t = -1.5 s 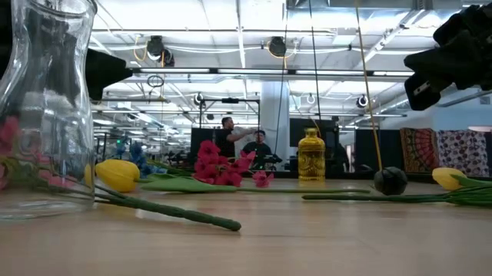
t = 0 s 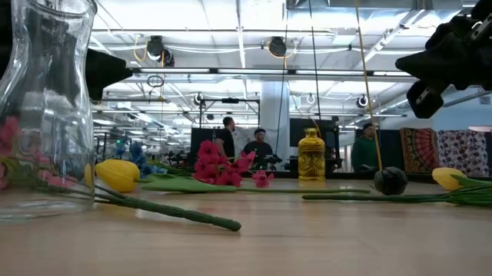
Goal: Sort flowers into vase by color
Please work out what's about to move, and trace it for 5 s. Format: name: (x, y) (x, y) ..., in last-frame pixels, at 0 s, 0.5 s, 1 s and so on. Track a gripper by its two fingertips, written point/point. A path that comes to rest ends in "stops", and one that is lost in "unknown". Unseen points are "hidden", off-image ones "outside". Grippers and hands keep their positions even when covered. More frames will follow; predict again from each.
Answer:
yellow tulip with green stem: (470, 182) (470, 182) (470, 182) (470, 182) (470, 182) (470, 182) (474, 182) (476, 182) (453, 182) (425, 183) (426, 183)
robot's right gripper: (396, 65)/(396, 65) (387, 43)/(387, 43) (374, 39)/(374, 39) (400, 74)/(400, 74) (420, 106)/(420, 106) (475, 141)/(476, 140) outside outside (467, 194)/(470, 194) (415, 168)/(421, 166) (439, 172)/(447, 168)

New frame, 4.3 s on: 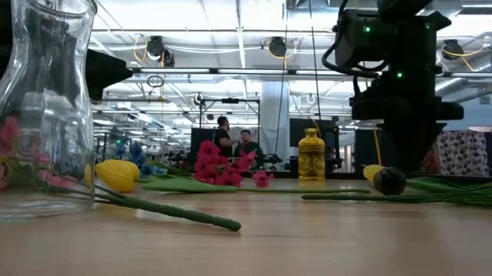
yellow tulip with green stem: (424, 182) (426, 183) (420, 176) (392, 142) (364, 107) (320, 67) (310, 62) (312, 77) (315, 94) (319, 105) (324, 111)
green long-leaved stem bunch: (434, 197) (434, 197) (431, 197) (417, 197) (403, 196) stops
robot's right gripper: (413, 171)/(418, 170) (431, 169)/(439, 166) (462, 199)/(471, 194) (459, 194)/(460, 194) (354, 103)/(354, 103) (307, 55)/(307, 55) (304, 54)/(304, 55) (307, 74)/(307, 74) (310, 90)/(312, 92) (308, 92)/(314, 98) (333, 103)/(340, 108)

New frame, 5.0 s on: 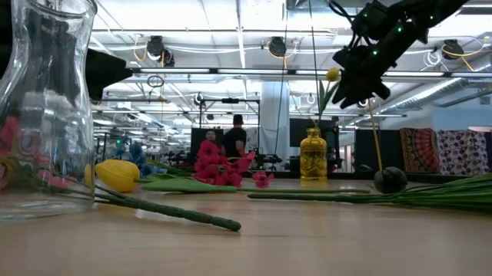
robot's left gripper: (131, 73)/(124, 65) (131, 73)/(124, 65) (131, 73)/(124, 65) (130, 76)/(124, 62) (127, 86)/(122, 72) (122, 93)/(124, 82) (145, 93)/(155, 86) (157, 88)/(169, 82) (135, 77)/(150, 67) (77, 79)/(98, 71) (40, 84)/(65, 79)
robot's right gripper: (333, 103)/(340, 108) (346, 103)/(353, 108) (353, 93)/(354, 94) (359, 97)/(359, 97) (359, 117)/(359, 117) (360, 120)/(360, 120) (363, 121)/(364, 121) (365, 122)/(365, 122) (365, 122)/(365, 122) (364, 121)/(364, 121) (356, 118)/(356, 118)

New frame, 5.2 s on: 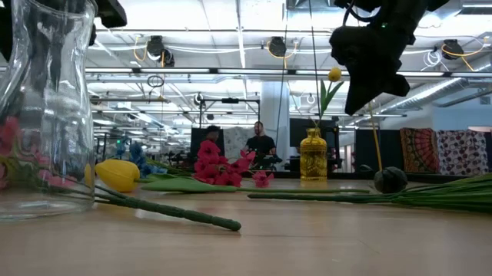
light pink flower bunch: (77, 186) (77, 186) (77, 186) (76, 186) (72, 182) (65, 175) (77, 163) (119, 116) (163, 58) (198, 16) (219, 9)
clear glass vase: (45, 112) (45, 112) (45, 112) (45, 112) (34, 117) (6, 130) hidden hidden hidden hidden hidden
robot's left gripper: (32, 90)/(60, 86) (1, 106)/(40, 108) outside/(39, 138) (17, 172)/(57, 173) (8, 206)/(48, 205) (39, 201)/(44, 201) (69, 167)/(71, 168) (117, 126)/(119, 126) (166, 56)/(168, 54) outside outside
robot's right gripper: (347, 114)/(347, 114) (346, 114)/(346, 114) (352, 116)/(352, 116) (352, 116)/(352, 116) (349, 115)/(349, 115) (340, 109)/(340, 109) (340, 109)/(340, 109) (342, 110)/(342, 110) (324, 88)/(324, 88) (267, 22)/(267, 22) outside

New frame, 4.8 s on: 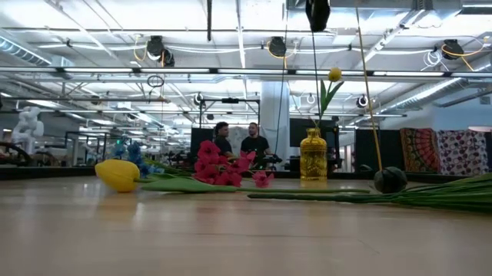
light pink flower bunch: (209, 6) (231, 12) (244, 11) (244, 12) (254, 14) (276, 16) (298, 17) (322, 27) (346, 40) (329, 48) (327, 54)
robot's left gripper: outside outside outside outside outside outside outside outside (169, 12)/outside (169, 15)/(170, 1) (169, 17)/(171, 4)
robot's right gripper: outside outside outside outside outside outside outside (327, 16)/(327, 16) (333, 38)/(333, 38) (320, 44)/(320, 44) (321, 52)/(321, 52)

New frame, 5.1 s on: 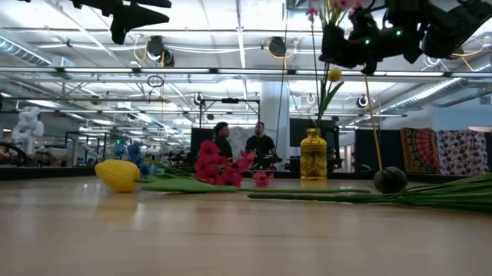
light pink flower bunch: (326, 55) (313, 77) (312, 85) (311, 86) (311, 87) (311, 88) stops
robot's left gripper: (169, 18)/(171, 4) (169, 18)/(171, 4) (169, 18)/(171, 4) (169, 18)/(171, 4) (169, 18)/(171, 5) (168, 20)/(170, 6) (161, 44)/(164, 31) (159, 53)/(161, 38) (159, 54)/(165, 40) (61, 66)/(85, 57) outside
robot's right gripper: (318, 60)/(318, 60) (305, 93)/(305, 93) (302, 103)/(304, 104) (304, 93)/(311, 96) (318, 90)/(324, 95) (327, 109)/(328, 110) (324, 101)/(324, 101) (301, 86)/(301, 86) (328, 115)/(328, 115) (357, 129)/(357, 129) (353, 126)/(353, 126)

